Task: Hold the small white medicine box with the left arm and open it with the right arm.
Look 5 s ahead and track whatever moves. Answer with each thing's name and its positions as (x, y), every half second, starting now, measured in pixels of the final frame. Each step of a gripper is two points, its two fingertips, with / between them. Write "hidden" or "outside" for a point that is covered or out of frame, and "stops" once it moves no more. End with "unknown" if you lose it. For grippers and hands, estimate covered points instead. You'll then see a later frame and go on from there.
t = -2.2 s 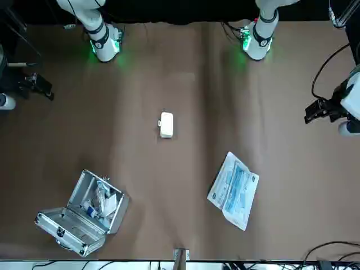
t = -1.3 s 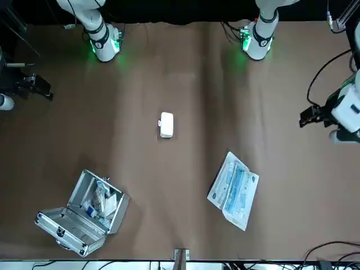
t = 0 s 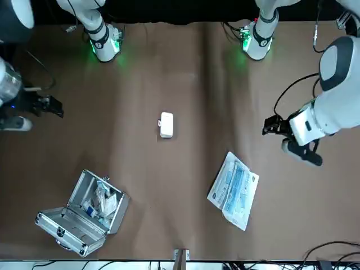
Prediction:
left gripper: (63, 115)/(62, 118) (87, 116)/(86, 118) (110, 116)/(110, 118) (126, 119)/(125, 121) (133, 122)/(133, 125) (138, 124)/(139, 126) (142, 125)/(143, 127) (146, 125)/(147, 127) (150, 124)/(151, 127) (152, 124)/(152, 126) (155, 122)/(155, 124)
right gripper: (263, 132)/(263, 135) (251, 134)/(253, 148) (240, 136)/(242, 161) (227, 137)/(226, 162) (217, 131)/(211, 153) (206, 127)/(199, 147) (194, 123)/(187, 142) (184, 122)/(176, 140) (177, 124)/(171, 141) (174, 125)/(168, 140) (172, 127)/(167, 139)

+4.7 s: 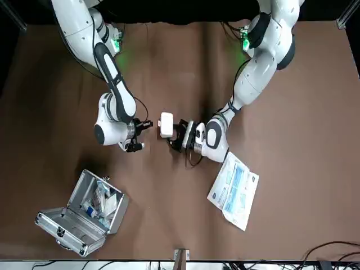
left gripper: (152, 123)/(153, 125) (157, 121)/(158, 123) (159, 120)/(159, 123) (160, 120)/(161, 122) (162, 119)/(163, 121) (165, 117)/(166, 120) (169, 116)/(170, 118) (173, 115)/(173, 117) (176, 113)/(177, 115) (179, 115)/(180, 117) (181, 117)/(181, 120)
right gripper: (173, 125)/(167, 140) (172, 128)/(168, 139) (172, 129)/(168, 138) (172, 129)/(168, 138) (172, 129)/(168, 138) (173, 129)/(168, 140) (175, 130)/(169, 144) (177, 131)/(171, 147) (189, 133)/(182, 151) (216, 143)/(207, 161) (233, 149)/(224, 168)

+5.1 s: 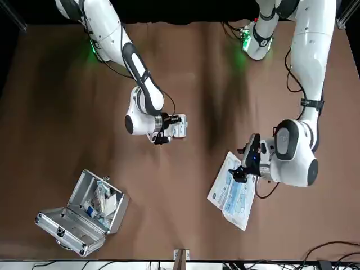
left gripper: (181, 118)/(182, 120) (182, 119)/(182, 121) (181, 120)/(182, 122) (178, 123)/(178, 125) (162, 125)/(163, 127) (142, 128)/(143, 130) (125, 128)/(125, 131) (106, 123)/(106, 126) (82, 114)/(81, 117) (62, 106)/(61, 108) (49, 98)/(48, 100)
right gripper: (237, 150)/(228, 170) (247, 154)/(240, 176) (249, 155)/(246, 180) (247, 154)/(251, 182) (246, 156)/(257, 180) (252, 160)/(259, 172) (261, 162)/(263, 164) (274, 148)/(275, 150) (289, 125)/(290, 128) (304, 114)/(305, 117) (314, 112)/(315, 114)

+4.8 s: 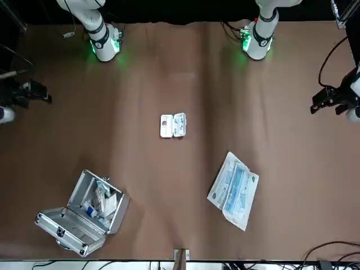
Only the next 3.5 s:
left gripper: (52, 101)/(51, 103) (45, 94)/(44, 97) (38, 90)/(36, 92) (30, 89)/(29, 91) (27, 88)/(26, 90) (28, 88)/(27, 90) (30, 88)/(29, 90) (32, 88)/(31, 90)
right gripper: (311, 111)/(312, 114) (317, 113)/(319, 115) (319, 113)/(320, 116) (313, 112)/(314, 115) (309, 113)/(311, 115) (305, 115)/(307, 118) (295, 120)/(297, 123) (294, 120)/(295, 123)

